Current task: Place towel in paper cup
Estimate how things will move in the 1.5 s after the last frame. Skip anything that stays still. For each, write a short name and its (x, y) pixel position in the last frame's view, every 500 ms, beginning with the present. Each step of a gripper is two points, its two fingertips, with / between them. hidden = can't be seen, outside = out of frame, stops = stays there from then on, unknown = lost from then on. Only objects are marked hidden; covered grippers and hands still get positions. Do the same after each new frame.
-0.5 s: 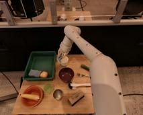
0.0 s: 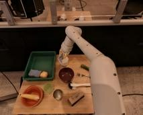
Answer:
robot's right gripper: (61, 60)/(60, 59) (62, 60)/(61, 59) (65, 61)/(60, 57) (68, 62)/(58, 54)

